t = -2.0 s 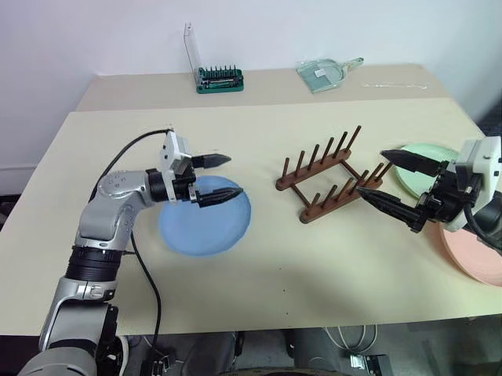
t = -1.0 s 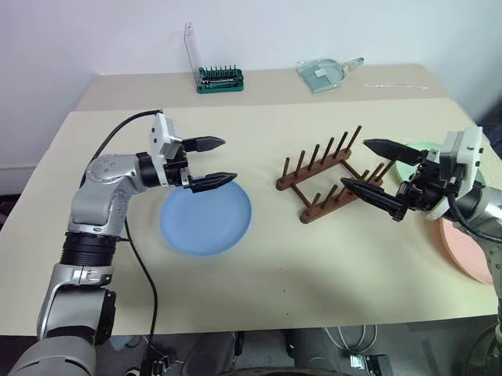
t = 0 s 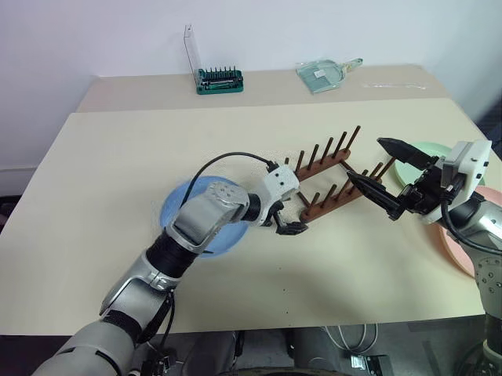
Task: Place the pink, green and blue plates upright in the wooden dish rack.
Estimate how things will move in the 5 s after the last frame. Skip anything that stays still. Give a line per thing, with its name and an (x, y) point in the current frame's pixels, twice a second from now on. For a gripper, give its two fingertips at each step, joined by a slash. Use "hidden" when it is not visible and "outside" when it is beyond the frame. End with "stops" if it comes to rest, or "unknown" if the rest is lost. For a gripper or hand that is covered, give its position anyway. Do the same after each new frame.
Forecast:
wooden dish rack: (330, 179) (332, 179) (337, 178) (336, 176) (358, 167) (347, 195) (347, 187) (347, 187) (347, 187) (346, 178) (344, 170)
left gripper: (295, 196)/(308, 227) (303, 200)/(316, 225) (313, 209)/(320, 218) (313, 208)/(319, 216) (313, 201)/(319, 210) (299, 211)/(304, 224) (296, 187)/(304, 216) (294, 169)/(296, 173) (322, 223)/(324, 226) (322, 207)/(323, 210) (319, 192)/(321, 195)
right gripper: (376, 139)/(346, 172) (379, 138)/(347, 172) (386, 143)/(354, 175) (434, 190)/(405, 221) (446, 211)/(417, 242) (451, 211)/(421, 244) (446, 204)/(416, 237) (395, 212)/(388, 219) (375, 226)/(373, 229) (372, 210)/(369, 213) (369, 198)/(366, 201)

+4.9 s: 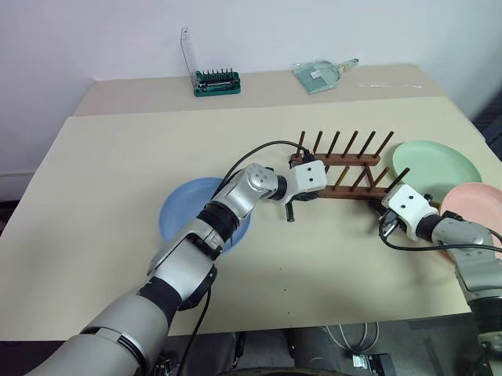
wooden dish rack: (344, 171) (343, 165) (342, 163) (342, 163) (342, 163) (342, 163) (342, 163) (339, 162) (333, 160) stops
pink plate: (488, 234) (488, 234) (488, 234) (488, 234) (488, 234) (492, 231) (498, 126) (468, 59) (429, 76) (412, 89) (398, 111)
green plate: (438, 173) (438, 173) (438, 173) (438, 173) (438, 173) (438, 173) (434, 171) (430, 169) (425, 166) stops
left gripper: (319, 193)/(321, 196) (319, 189)/(321, 193) (303, 162)/(308, 179) (274, 133)/(279, 164) (265, 141)/(262, 179) (263, 142)/(259, 180) (265, 137)/(262, 175) (260, 134)/(259, 172) (253, 135)/(253, 174) stops
right gripper: (370, 200)/(367, 202) (366, 192)/(363, 194) (409, 168)/(389, 182) (456, 194)/(420, 214) (468, 235)/(431, 248) (459, 244)/(449, 249) outside outside (460, 60)/(457, 62) (452, 68)/(448, 70) (433, 90)/(429, 92)

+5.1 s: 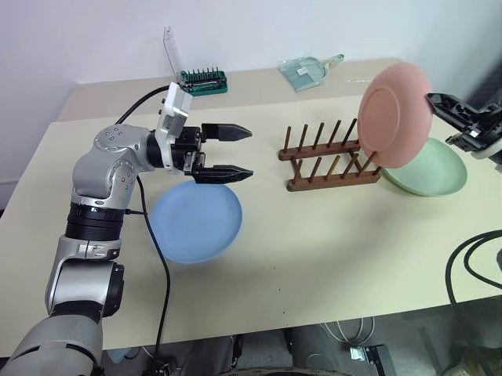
pink plate: (395, 115) (385, 128) (385, 128) (385, 128) (385, 128) (385, 128) (386, 129) (387, 129) stops
green plate: (424, 165) (424, 165) (424, 165) (424, 165) (424, 165) (441, 162) hidden hidden hidden (373, 96) (369, 103)
left gripper: (253, 134)/(253, 172) (253, 133)/(253, 172) (254, 135)/(255, 174) (259, 141)/(258, 181) (260, 144)/(260, 184) (260, 141)/(261, 181) (261, 136)/(262, 176) stops
right gripper: (429, 94)/(425, 96) (428, 88)/(419, 103) (453, 120)/(429, 128) (432, 157)/(407, 172) (415, 182)/(396, 197) (423, 176)/(420, 179) outside outside outside (394, 83)/(390, 85) (390, 90)/(386, 92)

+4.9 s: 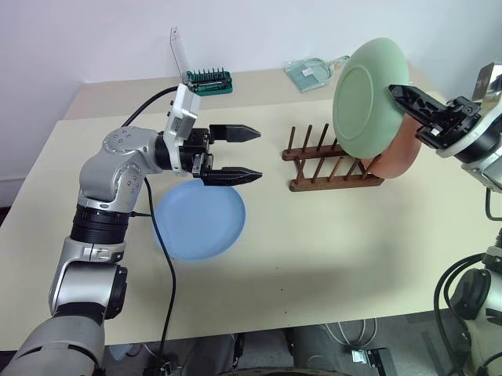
green plate: (371, 99) (362, 120) (354, 132) (354, 132) (354, 132) (354, 132) (354, 132) (354, 132) (353, 131) stops
blue plate: (197, 220) (197, 220) (197, 220) (197, 220) (197, 220) (197, 220) (197, 220) (211, 223) (240, 160) (267, 82) (293, 23)
left gripper: (261, 135)/(263, 175) (261, 135)/(263, 175) (259, 132)/(261, 172) (235, 132)/(243, 166) (180, 151)/(196, 171) (160, 185)/(182, 192) (163, 198)/(189, 202) (176, 209)/(185, 210) (203, 166)/(206, 164) (226, 108)/(229, 104) (248, 66)/(250, 61)
right gripper: (392, 85)/(388, 88) (380, 107)/(376, 109) (387, 98)/(383, 92) (386, 101)/(382, 124) (347, 135)/(348, 176) (319, 154)/(321, 200) (323, 149)/(322, 195) (328, 143)/(324, 188) (321, 119)/(315, 164) (306, 85)/(301, 131) (297, 61)/(291, 103)

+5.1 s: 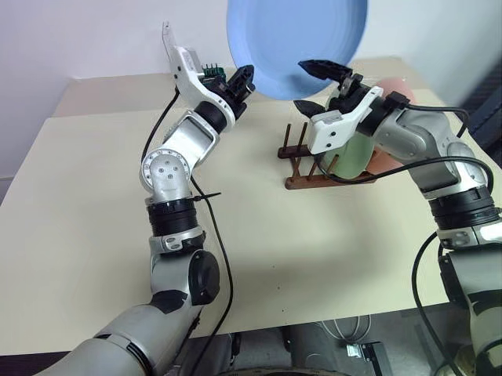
blue plate: (297, 28) (316, 21) (340, 2) (348, 7) (350, 17) (329, 76) (325, 79) (318, 104) (309, 133) (305, 132) (305, 132)
left gripper: (250, 70)/(253, 66) (254, 53)/(258, 47) (247, 34)/(257, 31) (241, 77)/(261, 92) (226, 105)/(240, 137) (219, 125)/(231, 159) (220, 126)/(233, 158) (221, 126)/(234, 158) (221, 125)/(234, 157) (221, 127)/(234, 157) (228, 159)/(235, 196)
right gripper: (298, 63)/(293, 101) (299, 78)/(303, 88) (322, 23)/(325, 33) (347, 4)/(346, 5) (381, 0)/(378, 0) (350, 43)/(345, 45) (348, 42)/(344, 45) (338, 72)/(333, 75) (331, 81)/(328, 95) (346, 37)/(336, 60) (345, 147)/(348, 193)

